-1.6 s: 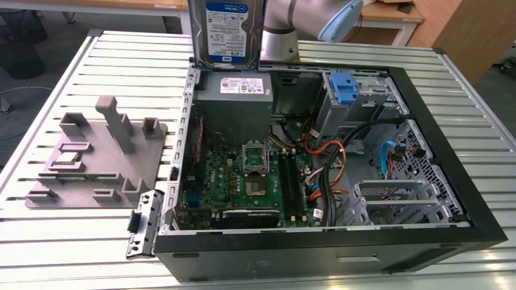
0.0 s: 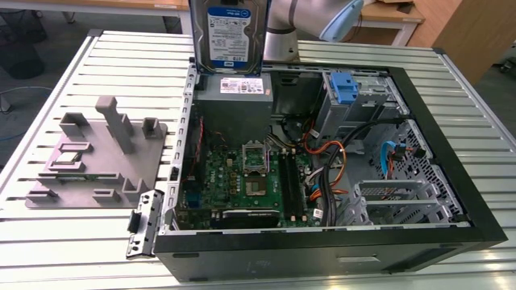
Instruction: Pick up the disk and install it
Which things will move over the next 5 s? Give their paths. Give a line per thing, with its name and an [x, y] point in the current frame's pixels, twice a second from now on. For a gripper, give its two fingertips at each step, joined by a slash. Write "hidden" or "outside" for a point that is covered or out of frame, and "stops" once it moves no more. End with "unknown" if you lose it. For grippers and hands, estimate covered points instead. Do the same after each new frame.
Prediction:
hard disk in blue caddy: [229, 29] [229, 31] [230, 33] [230, 35] [230, 35] [233, 35] [238, 35] [247, 36] [255, 38] [264, 39] [272, 40]
black two-finger gripper: [231, 5]/[231, 0] [231, 7]/[231, 1] [231, 9]/[231, 3] [231, 11]/[231, 4] [231, 12]/[231, 5] [234, 12]/[234, 5] [239, 13]/[239, 6] [249, 14]/[249, 7] [259, 15]/[258, 8] [268, 17]/[267, 9] [276, 18]/[276, 11]

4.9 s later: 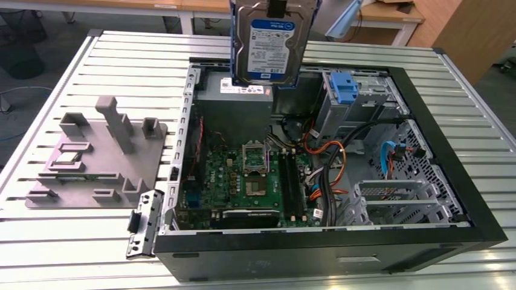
hard disk in blue caddy: [271, 39] [274, 42] [278, 45] [281, 48] stops
black two-finger gripper: [276, 18]/[275, 10] [279, 21]/[278, 14] [283, 25]/[282, 17] [285, 27]/[285, 20] [285, 27]/[285, 20] [286, 28]/[285, 21] stops

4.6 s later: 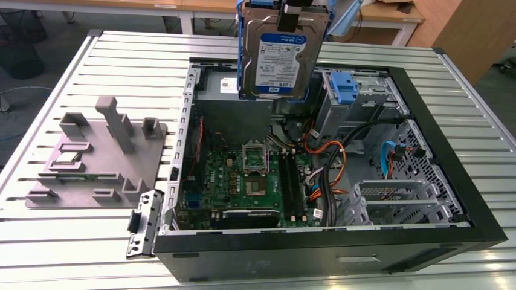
hard disk in blue caddy: [282, 51] [282, 51] [282, 51] [282, 52] [282, 52] [282, 52] [287, 52] [294, 53] [300, 57] [305, 63] [309, 71]
black two-finger gripper: [286, 31]/[285, 24] [287, 32]/[286, 25] [287, 32]/[286, 25] [287, 33]/[286, 26] [287, 33]/[286, 26] [287, 33]/[286, 26] [292, 34]/[291, 26] [300, 35]/[300, 28] [307, 39]/[306, 32] [313, 46]/[311, 39] [317, 55]/[316, 47]

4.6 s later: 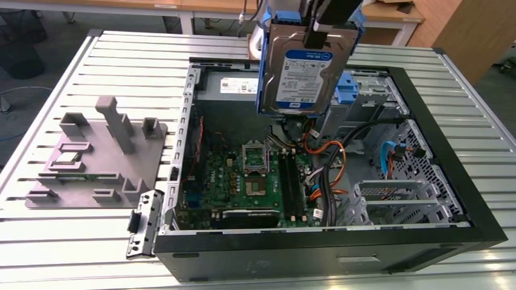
hard disk in blue caddy: [306, 64] [310, 73] [313, 82] [317, 91] [321, 100] [324, 108] [327, 116] [330, 116] [333, 116] [336, 117] [340, 117]
black two-finger gripper: [314, 48]/[312, 40] [318, 57]/[317, 49] [322, 66]/[321, 58] [327, 77]/[325, 68] [331, 87]/[329, 79] [335, 97]/[333, 88] [339, 106]/[336, 97] [342, 107]/[339, 97] [345, 107]/[342, 97] [348, 107]/[345, 97] [352, 107]/[349, 98]

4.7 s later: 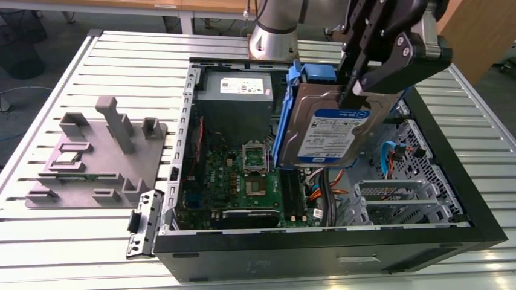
hard disk in blue caddy: [337, 117] [341, 117] [346, 117] [350, 117] [357, 117] [365, 117] [370, 117] [371, 117] [372, 117] [374, 117] [380, 117]
black two-finger gripper: [349, 107]/[347, 97] [354, 107]/[351, 98] [359, 108]/[356, 98] [363, 108]/[360, 98] [371, 108]/[368, 98] [380, 108]/[377, 98] [386, 108]/[383, 98] [388, 108]/[384, 98] [389, 108]/[386, 98] [391, 108]/[388, 98] [397, 108]/[393, 99]

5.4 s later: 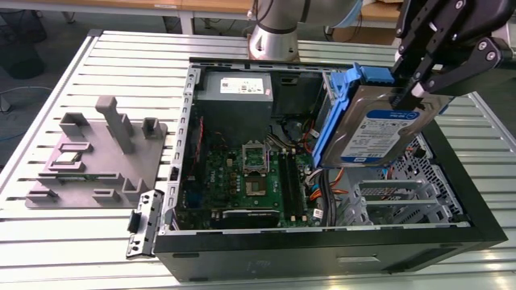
hard disk in blue caddy: [385, 117] [391, 117] [395, 117] [402, 121] [408, 127] [413, 132] [421, 134] [430, 134] [439, 135] [446, 136] [446, 140]
black two-finger gripper: [403, 109]/[399, 99] [408, 109]/[404, 99] [413, 110]/[409, 100] [421, 113]/[417, 104] [428, 120]/[424, 111] [434, 126]/[429, 116] [443, 128]/[438, 118] [453, 129]/[448, 118] [463, 129]/[458, 119] [471, 131]/[465, 121] [470, 135]/[465, 125]

